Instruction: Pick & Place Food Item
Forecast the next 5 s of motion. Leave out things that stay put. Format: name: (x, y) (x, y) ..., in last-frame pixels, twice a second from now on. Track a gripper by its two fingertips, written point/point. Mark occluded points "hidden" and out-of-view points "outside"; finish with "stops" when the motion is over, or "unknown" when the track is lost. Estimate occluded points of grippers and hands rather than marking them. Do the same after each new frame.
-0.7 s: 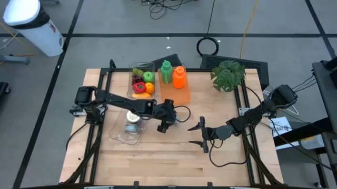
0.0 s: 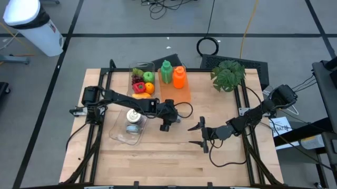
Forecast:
small blue tin can: (175, 119) (161, 124) (148, 130) (136, 134) (136, 132) stops
small blue tin can: (133, 129) hidden hidden hidden hidden hidden (127, 124) stops
robot's left gripper: (176, 115)/(175, 121) (163, 123)/(161, 128) (135, 130)/(134, 136) (137, 130)/(137, 136) (139, 123)/(139, 136) (127, 99)/(127, 113) (128, 113)/(124, 127) (132, 115)/(128, 129) (132, 109)/(130, 123) stops

